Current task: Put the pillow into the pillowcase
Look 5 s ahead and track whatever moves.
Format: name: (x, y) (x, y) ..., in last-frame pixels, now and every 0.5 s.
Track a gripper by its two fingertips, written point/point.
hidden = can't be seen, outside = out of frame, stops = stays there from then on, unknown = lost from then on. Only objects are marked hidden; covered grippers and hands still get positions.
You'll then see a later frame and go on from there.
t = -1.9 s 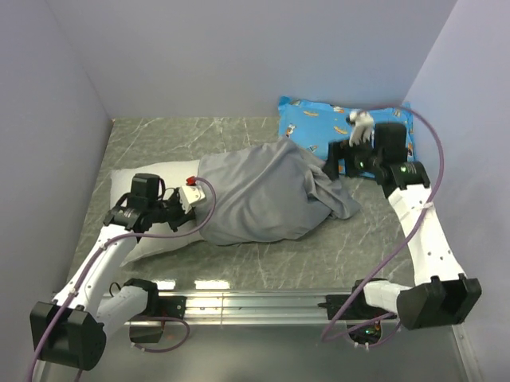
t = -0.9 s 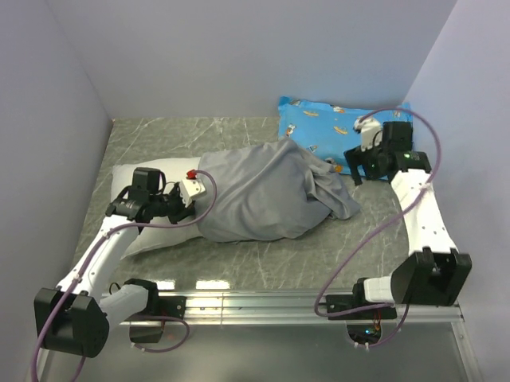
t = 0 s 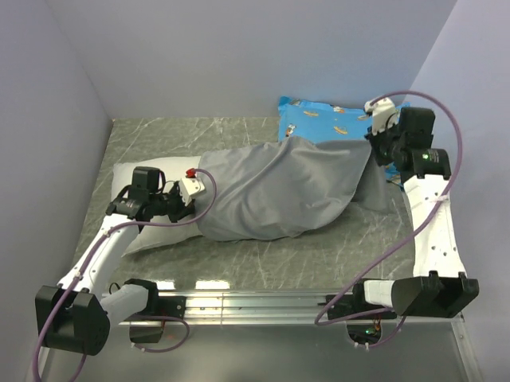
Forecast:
white pillow: (214, 199) (217, 201) (223, 210) (223, 210) (223, 210) (226, 211) (230, 210) (234, 207) (240, 203) (261, 192) (267, 191)
grey pillowcase: (284, 187) (285, 187) (292, 188) (297, 186) (300, 185) (298, 185) (295, 180) (297, 181) (303, 179) (312, 168) (315, 165)
robot's left gripper: (196, 209)/(197, 210) (210, 216)/(210, 216) (184, 179)/(199, 198) (154, 187)/(175, 197) (155, 189)/(175, 198) (187, 191)/(187, 191) (194, 188)/(194, 188) (154, 184)/(173, 206) (190, 220)/(195, 245) (224, 218)/(224, 218) (228, 219)/(228, 220)
robot's right gripper: (375, 150)/(375, 150) (331, 130)/(351, 119) (260, 127)/(280, 113) (205, 178)/(221, 168) (214, 176)/(215, 175) (195, 177)/(195, 177) (190, 168)/(190, 168) (224, 173)/(242, 157) (274, 210)/(289, 199) (288, 155)/(307, 147) (266, 192)/(279, 183)

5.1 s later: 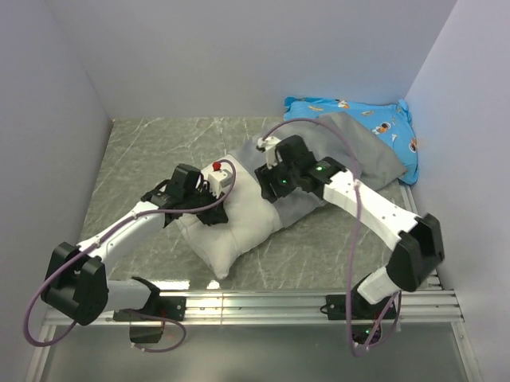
white pillow: (267, 191) (269, 196) (263, 196) (265, 203) (263, 215) (258, 219) (271, 216) (267, 199) (250, 190) (246, 200) (243, 205)
grey pillowcase: (316, 165) (314, 159) (310, 161) (315, 187) (322, 223) (321, 237) (331, 232) (331, 195) (318, 157) (312, 160) (309, 161)
robot's left gripper: (228, 219)/(228, 220) (227, 216)/(227, 217) (227, 204)/(227, 204) (224, 190)/(224, 190) (183, 174)/(198, 201) (173, 200)/(180, 227) (209, 214)/(209, 214) (236, 198)/(236, 198) (186, 176)/(186, 176) (183, 192)/(183, 192) (182, 194)/(182, 194)
robot's right gripper: (263, 196)/(276, 187) (247, 188)/(247, 188) (227, 193)/(227, 193) (222, 178)/(222, 178) (247, 173)/(247, 173) (248, 180)/(248, 180) (243, 182)/(243, 182) (245, 148)/(245, 148) (217, 142)/(235, 127) (253, 134)/(272, 118) (248, 169)/(263, 154)

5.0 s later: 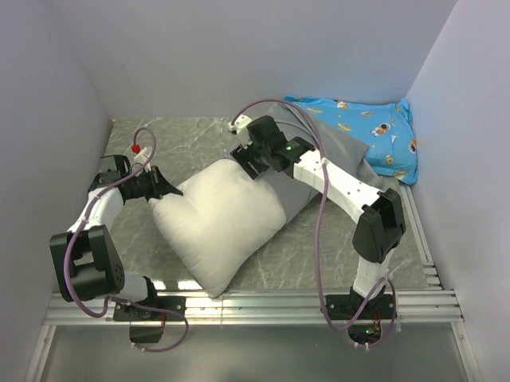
white pillow: (243, 205) (243, 205) (243, 205) (245, 212) (255, 230) (257, 218) (266, 218) (270, 214) (271, 207) stops
grey pillowcase: (309, 161) (309, 160) (309, 159) (298, 168) (307, 222) (307, 209) (311, 207) (311, 195) (311, 194) (311, 191) (311, 197)
robot's left gripper: (182, 194)/(182, 194) (182, 194)/(182, 194) (182, 194)/(182, 194) (194, 190)/(194, 190) (195, 187)/(196, 184) (158, 165)/(178, 179) (218, 227)/(218, 229) (224, 216)/(225, 217) (222, 213)/(223, 213) (224, 202)/(225, 202) (224, 197)/(225, 197)
robot's right gripper: (249, 169)/(264, 154) (254, 183)/(268, 165) (272, 172)/(273, 171) (206, 210)/(206, 210) (207, 221)/(207, 221) (227, 170)/(227, 170) (220, 193)/(220, 193) (210, 185)/(223, 178) (294, 208)/(306, 194) (272, 249)/(283, 229) (269, 237)/(269, 237)

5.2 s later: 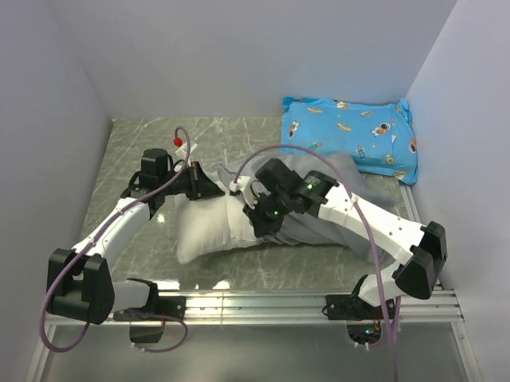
white pillow: (271, 205) (260, 217) (261, 202) (268, 211) (270, 224) (271, 236) (270, 236) (269, 207) (275, 197) (282, 210) (282, 214)
grey pillowcase: (311, 201) (315, 224) (312, 198) (312, 203) (312, 219) (311, 231) (311, 231) (309, 199) (311, 196) (316, 219) (317, 221)
robot's left gripper: (225, 193)/(225, 193) (218, 185)/(218, 185) (208, 168)/(208, 168) (212, 195)/(213, 195) (209, 199)/(216, 205) (190, 169)/(203, 176) (203, 197)/(204, 197) (200, 149)/(200, 149) (206, 224)/(211, 254) (177, 169)/(199, 181) (194, 171)/(211, 175)
robot's right gripper: (255, 236)/(255, 236) (230, 231)/(230, 231) (237, 161)/(237, 161) (227, 220)/(227, 220) (235, 254)/(238, 243) (265, 161)/(281, 148) (264, 187)/(264, 187) (275, 132)/(275, 132) (289, 263)/(292, 240) (265, 182)/(280, 160) (240, 154)/(259, 147)

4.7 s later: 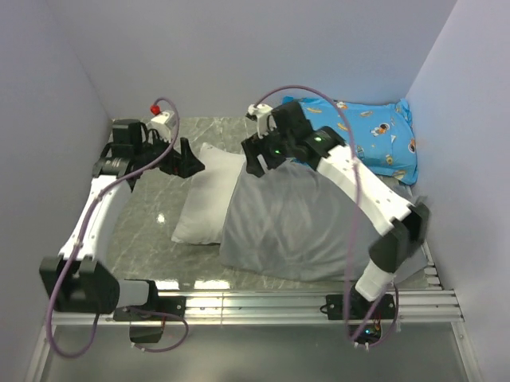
white pillow: (282, 214) (282, 213) (282, 214) (291, 217) (302, 221) (306, 224) (301, 208) (296, 190) (296, 191) (293, 189) (278, 182)
grey pillowcase: (317, 222) (317, 221) (317, 221) (325, 223) (333, 226) (336, 229) (328, 199) (320, 166) (317, 172) (311, 173) (302, 168)
robot's left gripper: (186, 159)/(204, 167) (194, 170)/(211, 173) (197, 173)/(213, 175) (218, 182)/(220, 182) (238, 191)/(238, 191) (233, 200)/(233, 200) (235, 204)/(235, 204) (241, 199)/(241, 200) (239, 208)/(239, 209) (232, 198)/(233, 199) (196, 177)/(209, 198)
robot's right gripper: (248, 170)/(265, 157) (241, 149)/(259, 143) (245, 159)/(249, 158) (232, 160)/(232, 160) (197, 154)/(197, 154) (254, 166)/(275, 161) (248, 174)/(248, 174) (229, 154)/(229, 154) (220, 163)/(220, 163) (215, 162)/(215, 163) (272, 165)/(289, 158)

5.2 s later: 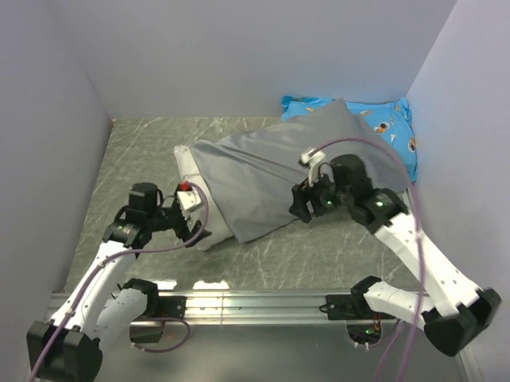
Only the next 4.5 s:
white pillow: (271, 179) (281, 174) (292, 169) (295, 166) (292, 163) (283, 150) (258, 140) (252, 162) (261, 158) (268, 158)
grey pillowcase: (297, 166) (302, 163) (308, 159) (312, 154) (316, 152) (312, 147) (290, 143) (274, 176) (281, 172) (286, 172)
robot's left gripper: (200, 207)/(211, 232) (215, 222)/(220, 230) (239, 221)/(239, 221) (246, 214)/(246, 214) (248, 192)/(248, 192) (251, 140)/(251, 140) (226, 92)/(227, 92) (256, 108)/(257, 109) (275, 102)/(275, 102) (293, 112)/(293, 112)
robot's right gripper: (289, 210)/(304, 197) (284, 200)/(299, 190) (274, 226)/(288, 213) (266, 230)/(269, 227) (249, 214)/(249, 214) (260, 152)/(260, 152) (263, 113)/(263, 113) (302, 138)/(302, 138) (305, 145)/(315, 147) (317, 131)/(334, 132)

